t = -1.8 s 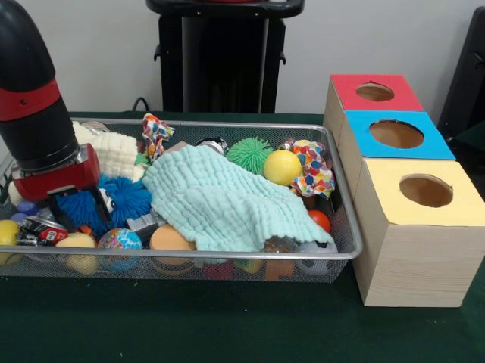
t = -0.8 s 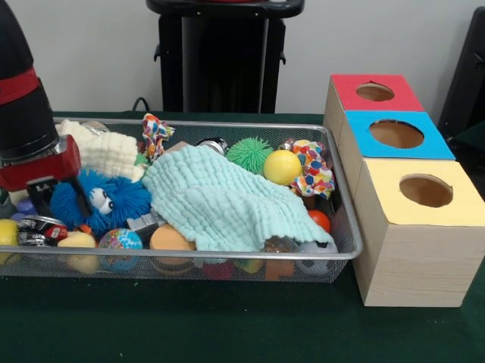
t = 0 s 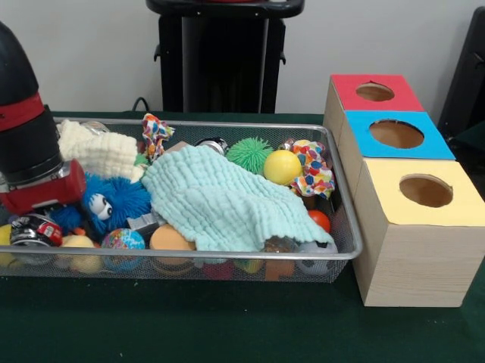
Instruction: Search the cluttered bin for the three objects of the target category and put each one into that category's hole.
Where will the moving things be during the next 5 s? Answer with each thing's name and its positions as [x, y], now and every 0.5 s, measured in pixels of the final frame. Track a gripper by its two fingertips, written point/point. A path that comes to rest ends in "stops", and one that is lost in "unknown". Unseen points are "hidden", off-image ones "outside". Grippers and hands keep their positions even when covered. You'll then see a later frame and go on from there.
plush tiger: [78, 237] [74, 238] [72, 239] [70, 240] [71, 239] [79, 234] [84, 224] [91, 213] [113, 206] [152, 191] [162, 185]
blue spiky ball with eyes: [83, 204] [83, 206] [84, 207] [86, 207] [87, 206] [92, 203] [90, 199] [87, 195] [91, 194] [102, 211] [108, 210]
yellow plush duck: [79, 253] [78, 253] [78, 253] [78, 253] [79, 252] [84, 249] [89, 239] [91, 230] [83, 231] [87, 234] [87, 234]
crushed cola can: [36, 237] [33, 237] [34, 237] [34, 237] [35, 236] [35, 235] [35, 234] [41, 234] [68, 246] [64, 245] [64, 245]
gripper: [88, 243]/[60, 250] [78, 250]/[53, 258] [71, 253]/[57, 257] [65, 256]/[65, 256] [66, 254]/[66, 254] [73, 250]/[72, 251] [78, 238]/[77, 238] [85, 223]/[84, 223] [109, 209]/[108, 210] [147, 192]/[146, 192] [161, 184]/[160, 184]

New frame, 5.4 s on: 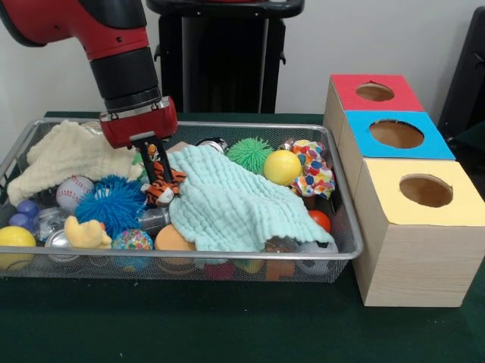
plush tiger: [164, 185] [164, 185] [170, 177] [178, 170] [189, 167] [211, 164] [236, 162] [259, 158] [285, 154] [323, 147] [345, 141]
blue spiky ball with eyes: [108, 210] [108, 210] [109, 210] [111, 210] [114, 209] [120, 206] [127, 203] [145, 195] [172, 184] [202, 169] [235, 161]
mint green cloth: [229, 201] [229, 201] [229, 201] [229, 201] [229, 201] [229, 201] [230, 201] [233, 202] [238, 203] [243, 206] [249, 209]
gripper: [160, 185]/[160, 185] [160, 184]/[159, 184] [166, 179]/[166, 179] [175, 169]/[174, 169] [185, 168]/[184, 168] [207, 165]/[206, 165] [233, 160]/[232, 160] [251, 159]/[250, 159] [282, 152]/[281, 152] [317, 145]/[316, 145] [339, 140]/[338, 140]

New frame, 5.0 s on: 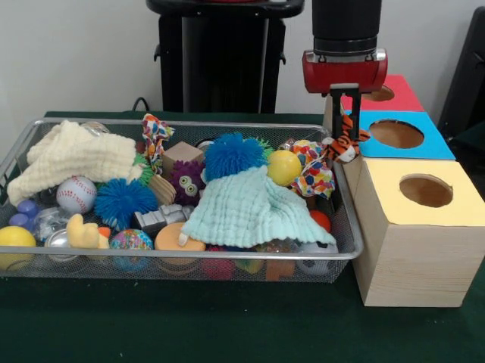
plush tiger: [345, 141] [346, 131] [337, 120] [328, 114] [330, 109] [346, 102] [360, 93] [370, 84] [368, 79] stops
blue spiky ball with eyes: [235, 161] [239, 159] [239, 159] [239, 159] [239, 158] [247, 149] [271, 139] [304, 131] [310, 129] stops
gripper: [339, 140]/[338, 140] [344, 130]/[344, 130] [334, 117]/[334, 117] [322, 112]/[322, 112] [325, 108]/[324, 108] [342, 100]/[341, 100] [364, 90]/[364, 90] [370, 83]/[369, 83] [365, 78]/[364, 78] stops

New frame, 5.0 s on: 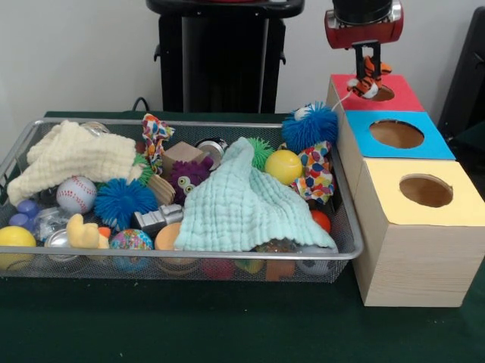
plush tiger: [368, 79] [371, 81] [380, 85] [381, 85] stops
gripper: [364, 79]/[364, 79] [367, 80]/[366, 80] [383, 79]/[357, 82] [392, 80]/[366, 83] [396, 77]/[369, 81] [411, 42]/[383, 48] [413, 40]/[385, 45] [397, 75]/[370, 78] [383, 92]/[356, 94] [376, 100]/[350, 102] [375, 100]/[350, 102]

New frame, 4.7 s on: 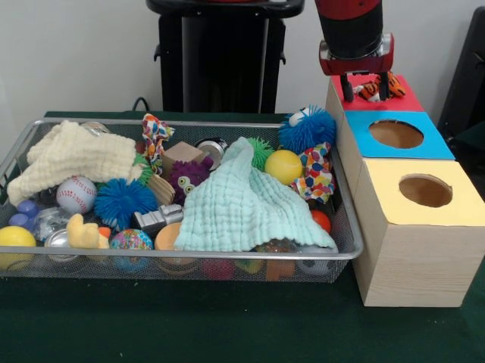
gripper: [375, 100]/[350, 102] [376, 99]/[351, 101] [398, 80]/[372, 84] [430, 22]/[403, 29] [432, 22]/[405, 29] [415, 53]/[390, 58] [404, 78]/[380, 81] [404, 78]/[380, 82] [404, 80]/[380, 82] [403, 83]/[379, 82] [403, 84]/[379, 83]

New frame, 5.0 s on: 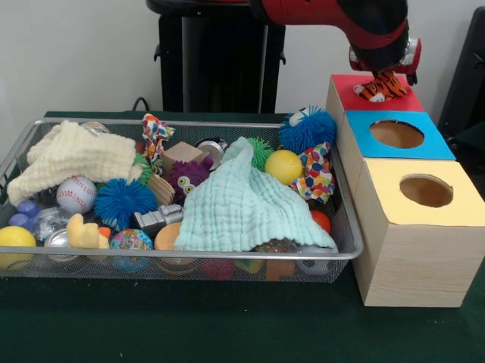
plush tiger: [381, 88] [381, 88] [381, 89] [380, 89] [380, 90] [381, 91] [381, 93] [381, 93] [381, 93] [377, 96] [355, 105]
gripper: [403, 84]/[379, 83] [402, 83]/[378, 83] [401, 83]/[378, 85] [401, 86]/[377, 86] [401, 87]/[377, 86] [400, 87]/[376, 87] [397, 94]/[373, 95] [397, 95]/[372, 96] [396, 94]/[372, 96] [389, 90]/[364, 91] [370, 94]/[342, 94]

